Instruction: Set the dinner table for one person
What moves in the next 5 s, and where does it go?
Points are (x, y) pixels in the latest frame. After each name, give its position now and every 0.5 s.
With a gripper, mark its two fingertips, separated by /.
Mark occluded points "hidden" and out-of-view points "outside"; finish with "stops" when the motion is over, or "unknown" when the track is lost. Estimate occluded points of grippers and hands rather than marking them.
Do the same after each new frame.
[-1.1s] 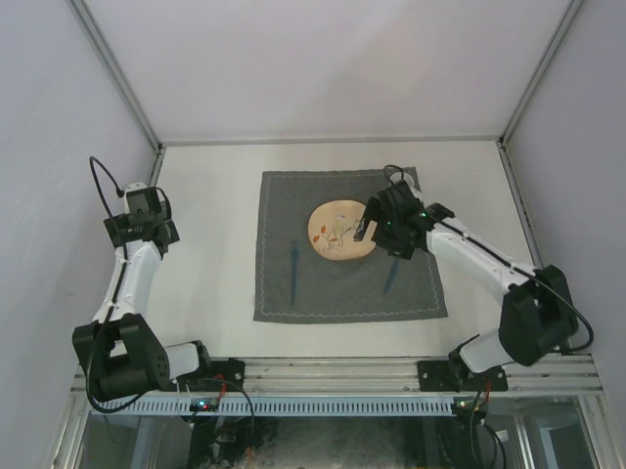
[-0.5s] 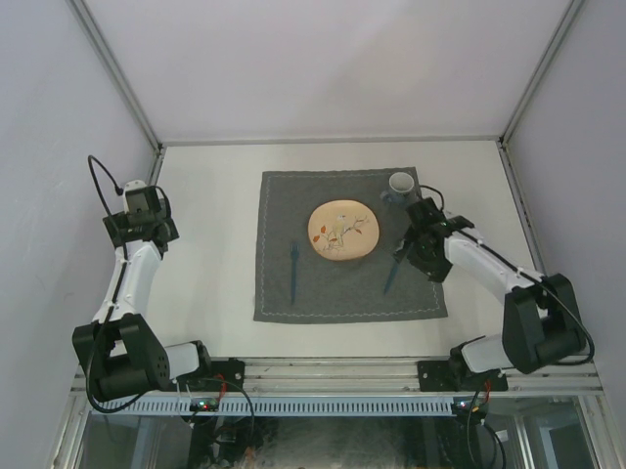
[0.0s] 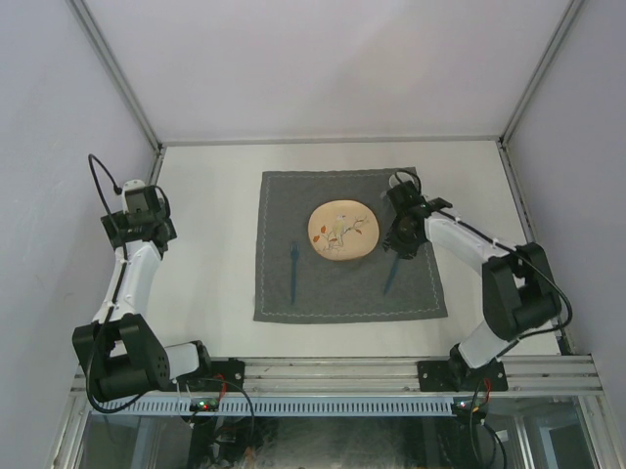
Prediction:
blue plastic spoon: (395, 263) (395, 263) (395, 263) (395, 263) (394, 262) (394, 262) (394, 262) (394, 262) (394, 261) (397, 255) (405, 251)
robot's right gripper: (389, 250)/(399, 255) (384, 250)/(401, 259) (394, 258)/(407, 266) (392, 260)/(401, 265) (393, 263)/(396, 264) (394, 259)/(395, 259) (392, 262)/(401, 267) (389, 259)/(397, 262) (391, 263)/(395, 265) (393, 259)/(393, 259) (407, 254)/(407, 254)

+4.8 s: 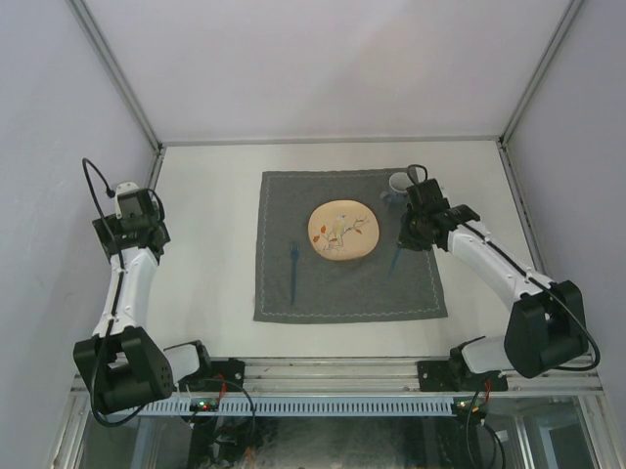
blue plastic spoon: (402, 243) (411, 266) (408, 267) (404, 264) stops
robot's left gripper: (112, 251)/(147, 238) (112, 251)/(146, 238) (112, 254)/(147, 241) (112, 254)/(147, 241) (112, 254)/(147, 241) (112, 254)/(147, 240) (107, 247)/(142, 230) (123, 262)/(157, 242) (137, 276)/(170, 258) (147, 285)/(178, 268) (151, 282)/(181, 266)
robot's right gripper: (400, 244)/(401, 245) (413, 273)/(414, 273) (406, 264)/(407, 264) (405, 264)/(406, 264) (404, 264)/(405, 264) (403, 264)/(406, 264) (393, 247)/(424, 246) (440, 240)/(478, 243) (428, 266)/(464, 263) (434, 262)/(470, 260) (435, 261)/(471, 260)

